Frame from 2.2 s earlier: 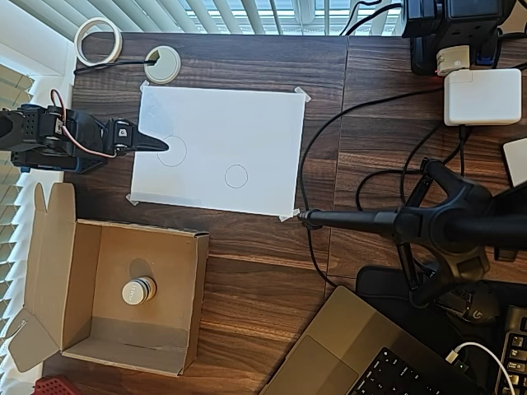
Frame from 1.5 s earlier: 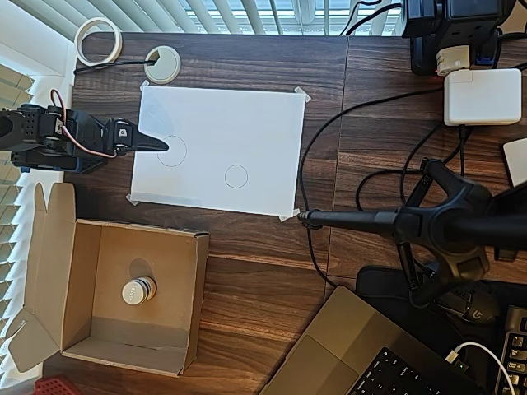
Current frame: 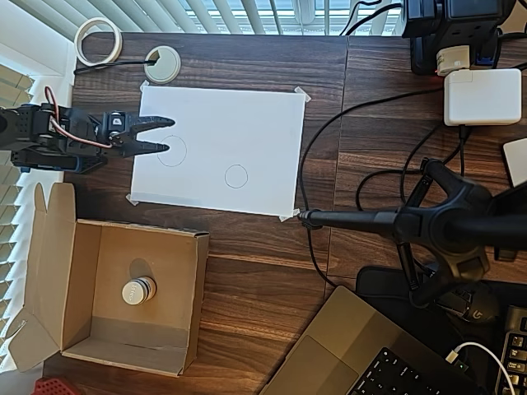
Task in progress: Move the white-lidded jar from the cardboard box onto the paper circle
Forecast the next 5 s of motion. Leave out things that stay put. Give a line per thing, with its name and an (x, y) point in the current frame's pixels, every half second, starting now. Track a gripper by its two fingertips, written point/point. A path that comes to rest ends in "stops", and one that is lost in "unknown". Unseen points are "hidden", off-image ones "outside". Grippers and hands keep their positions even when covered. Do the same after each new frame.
gripper: (170, 148)/(178, 128) (165, 180)/(181, 146) (118, 293)/(156, 269) (120, 335)/(170, 303) (131, 328)/(172, 294) (133, 320)/(170, 286) (137, 309)/(169, 277) (140, 307)/(163, 283) (141, 307)/(158, 289) (141, 307)/(156, 291) (137, 313)/(153, 294)

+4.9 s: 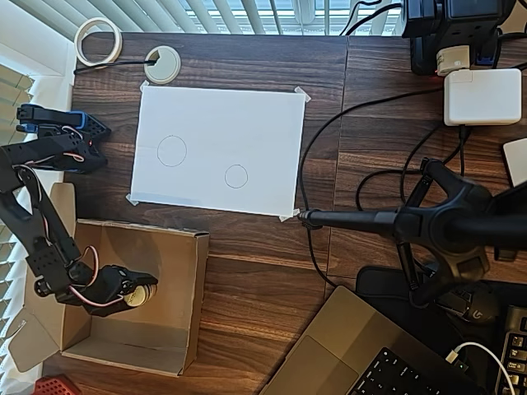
white-lidded jar: (139, 293) (150, 298) (174, 251) (198, 200) (216, 167) (220, 170) (225, 173) (228, 173) stops
gripper: (140, 306)/(155, 288) (147, 319)/(164, 297) (230, 242)/(240, 216) (236, 167)/(237, 143) (226, 188)/(227, 166) (226, 189)/(226, 169) (236, 188)/(236, 167) (240, 186)/(240, 166) (241, 187)/(242, 166) (243, 187)/(243, 166) (244, 187)/(244, 158)

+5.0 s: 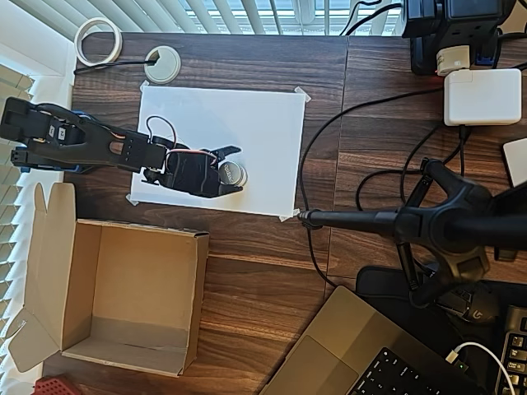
gripper: (244, 187)/(244, 156) (246, 188)/(250, 140) (228, 159)/(240, 113) (183, 127)/(184, 108) (167, 121)/(169, 118) (166, 149)/(168, 148) (163, 149)/(163, 149) stops

